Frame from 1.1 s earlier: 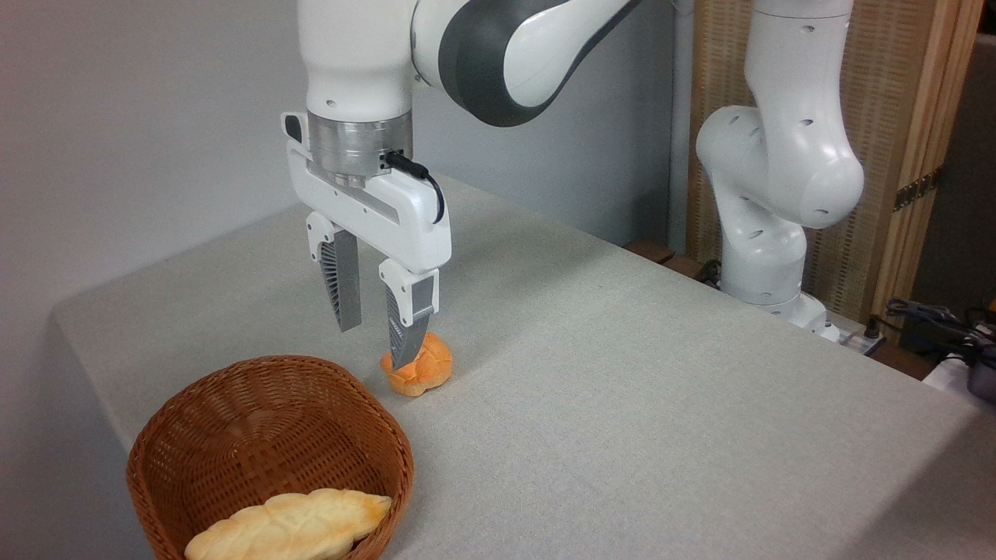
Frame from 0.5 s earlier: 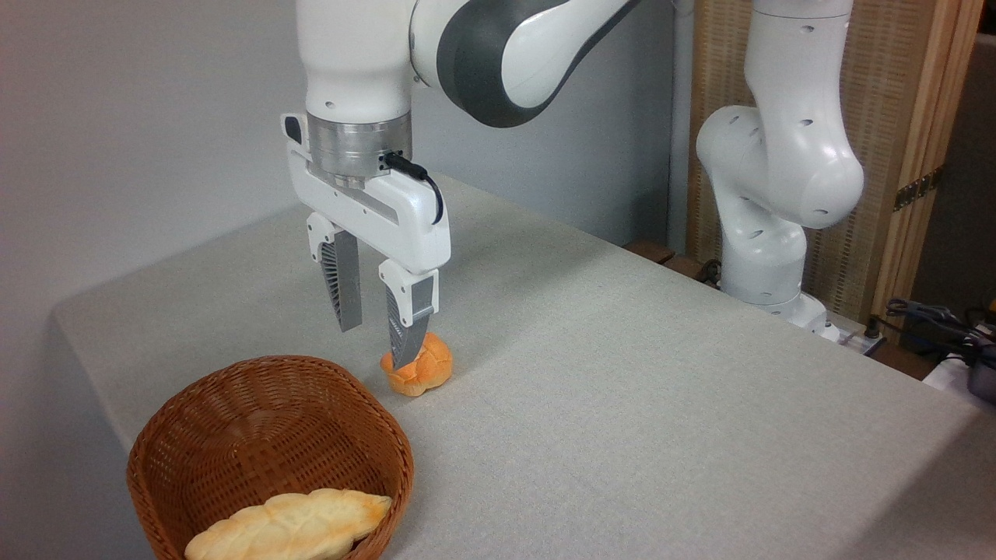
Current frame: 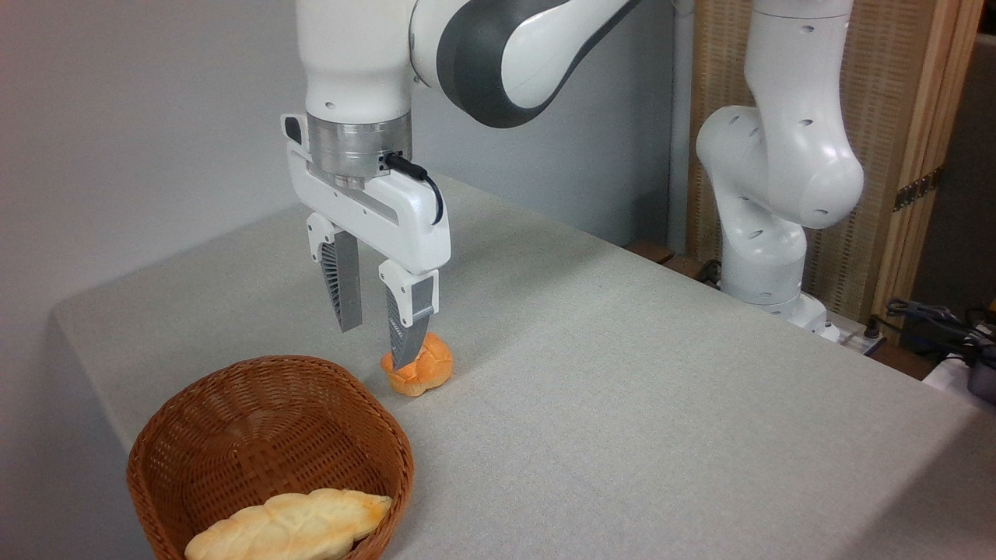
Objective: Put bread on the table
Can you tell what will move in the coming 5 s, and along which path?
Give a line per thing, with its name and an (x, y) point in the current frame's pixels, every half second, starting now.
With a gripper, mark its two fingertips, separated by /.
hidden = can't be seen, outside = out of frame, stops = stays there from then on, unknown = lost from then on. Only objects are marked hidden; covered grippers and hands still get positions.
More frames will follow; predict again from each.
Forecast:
long braided bread loaf: (288, 527) (288, 527) (288, 527) (288, 527) (283, 526) (274, 513) (288, 471) (336, 405) (384, 338) (422, 346) (458, 371)
robot gripper: (349, 328)/(400, 367) (349, 328)/(400, 369) (291, 367)/(338, 412) (291, 464)/(331, 519) (287, 513)/(324, 558) (284, 507)/(311, 551) (300, 467)/(316, 506) (345, 395)/(364, 430) (391, 322)/(412, 354) (402, 308)/(431, 342) (405, 309)/(443, 346)

